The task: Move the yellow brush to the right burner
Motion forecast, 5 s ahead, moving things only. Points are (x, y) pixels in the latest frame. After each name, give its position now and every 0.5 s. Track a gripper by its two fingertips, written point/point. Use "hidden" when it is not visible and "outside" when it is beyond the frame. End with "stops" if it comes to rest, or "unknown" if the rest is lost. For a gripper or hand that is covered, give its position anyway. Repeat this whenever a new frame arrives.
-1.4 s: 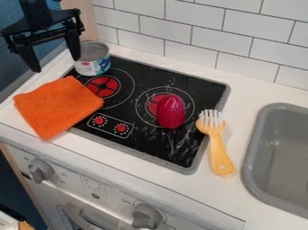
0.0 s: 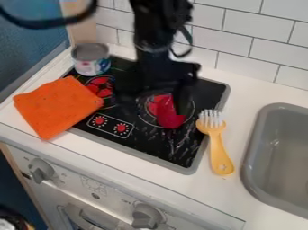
yellow brush: (216, 142) (216, 142) (216, 142) (216, 142) (220, 141) (210, 127) (193, 120) (180, 105) (167, 94) (159, 84) (157, 89)
dark red toy fruit: (170, 111) (170, 111) (170, 111) (170, 111) (170, 111) (170, 111) (166, 110) (158, 94) (150, 79) (145, 66) (144, 63)
black robot gripper: (126, 115)/(182, 114) (154, 130)/(207, 128) (183, 145)/(231, 141) (207, 152)/(237, 149) (212, 155)/(232, 152) (204, 148)/(224, 142) (190, 144)/(209, 135) (177, 127)/(196, 119) (164, 110)/(181, 103) (157, 97)/(171, 89) (155, 101)/(170, 93)

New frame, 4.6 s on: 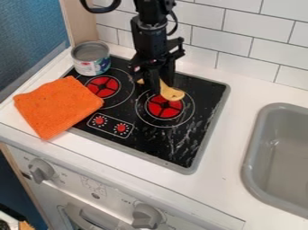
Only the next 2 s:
yellow brush: (158, 82) (157, 90) (156, 99) (154, 108) (153, 117)
black robot gripper: (156, 95)/(170, 87) (154, 102)/(170, 95) (150, 109)/(169, 101) (141, 114)/(167, 105) (132, 120)/(166, 109)

